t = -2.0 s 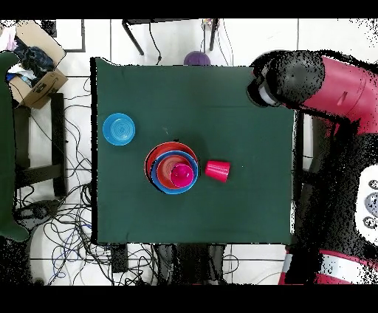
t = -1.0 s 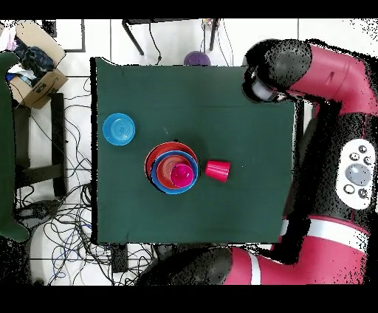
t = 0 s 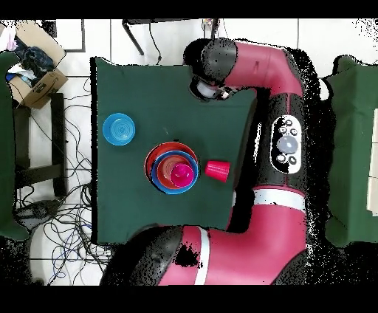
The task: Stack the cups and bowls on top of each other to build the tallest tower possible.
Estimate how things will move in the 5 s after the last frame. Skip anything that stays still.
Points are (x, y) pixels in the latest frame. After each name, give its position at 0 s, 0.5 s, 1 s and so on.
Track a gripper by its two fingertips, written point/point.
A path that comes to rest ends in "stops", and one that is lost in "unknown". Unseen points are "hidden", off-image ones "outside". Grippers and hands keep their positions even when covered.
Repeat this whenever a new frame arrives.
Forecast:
gripper: (210, 87)/(221, 93) (196, 83)/(208, 89) (181, 77)/(193, 83) (163, 76)/(176, 81) (151, 86)/(163, 90) (144, 98)/(155, 101) (142, 103)/(153, 107) (140, 100)/(151, 103) (134, 98)/(145, 101) (127, 99)/(138, 103) (125, 111)/(136, 114)

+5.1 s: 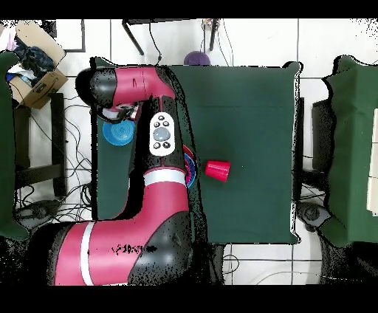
small light blue bowl: (119, 129) (119, 128) (120, 127) (126, 124) (131, 123) (130, 125) (124, 123) (121, 119) (121, 115) stops
gripper: (126, 114)/(137, 117) (129, 120)/(139, 124) (136, 118)/(147, 122) (140, 117)/(150, 120) (142, 121)/(151, 125) (141, 127)/(151, 131) (136, 129)/(146, 134) (131, 128)/(141, 134) (126, 125)/(136, 130) (124, 118)/(134, 124) (121, 115)/(131, 120)

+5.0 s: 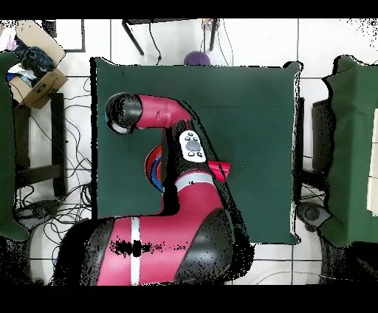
small light blue bowl: (121, 115) hidden (133, 123) (142, 125) (145, 126) stops
gripper: (121, 116)/(131, 121) (125, 117)/(135, 121) (137, 119)/(147, 124) (147, 121)/(157, 125) (150, 120)/(160, 124) (149, 119)/(159, 124) (148, 118)/(158, 122) (148, 116)/(158, 120) (147, 109)/(157, 114) (150, 109)/(160, 114) (155, 110)/(165, 115)

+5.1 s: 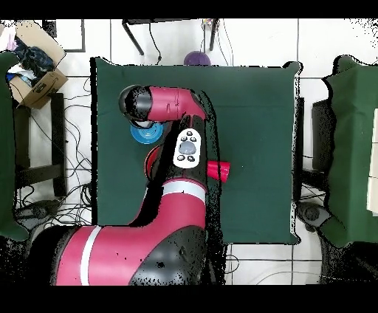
gripper: (155, 110)/(165, 115) (161, 110)/(171, 115) (163, 110)/(172, 116) (161, 110)/(171, 115) (157, 112)/(166, 118) (150, 118)/(160, 124) (151, 122)/(161, 127) (155, 125)/(165, 130) (157, 126)/(167, 131) stops

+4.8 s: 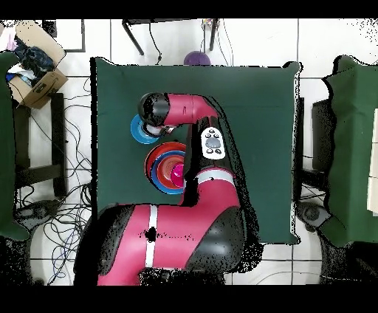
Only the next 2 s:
small light blue bowl: (146, 128) (147, 127) (148, 125) (148, 122) (146, 119)
gripper: (159, 124)/(168, 128) (160, 124)/(169, 128) (163, 122)/(164, 123) (163, 124)/(163, 124) (162, 121)/(162, 121)

